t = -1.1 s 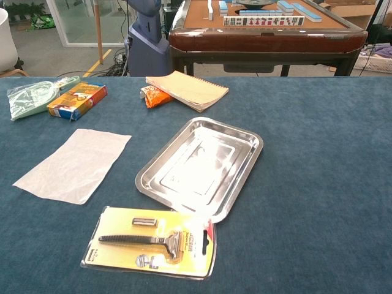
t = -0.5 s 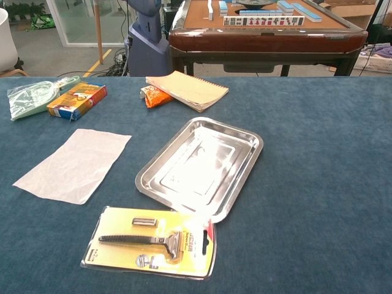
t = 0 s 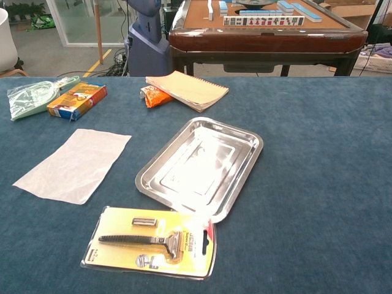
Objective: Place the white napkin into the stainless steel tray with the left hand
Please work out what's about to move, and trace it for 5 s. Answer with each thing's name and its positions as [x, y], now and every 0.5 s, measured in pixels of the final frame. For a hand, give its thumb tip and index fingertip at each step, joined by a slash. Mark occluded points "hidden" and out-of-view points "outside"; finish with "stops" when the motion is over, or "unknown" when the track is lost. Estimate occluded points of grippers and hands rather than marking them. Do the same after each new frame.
white napkin: [76, 165] [76, 165] [76, 165] [76, 165] [76, 165] [78, 164] [85, 158] [107, 132] [151, 143] [205, 184] [199, 178]
left robot hand: outside [1, 169]/[16, 145] [6, 182]/[30, 160] [12, 189]/[34, 168] [24, 190]/[40, 171] [35, 182]/[42, 172] [41, 166]/[42, 161] [75, 128]/[76, 124] [126, 136]/[129, 130] [179, 178]/[183, 171] [158, 167]/[160, 163]

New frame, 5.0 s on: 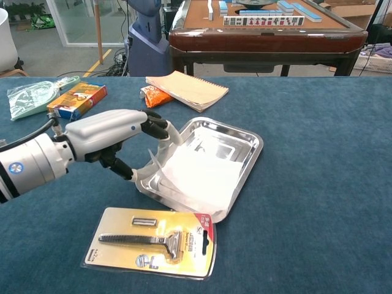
white napkin: [199, 178] [202, 172] [205, 167] [206, 163] [207, 164] [208, 165] [204, 166] stops
left robot hand: [158, 167]/[160, 163] [164, 160]/[166, 156] [172, 145]/[173, 141] [177, 132]/[178, 129] [172, 139]/[175, 134] [173, 157]/[181, 145] [163, 165]/[178, 138] [144, 161]/[160, 123] [114, 138]/[127, 99] [47, 110]/[58, 70] [0, 101]/[11, 61]

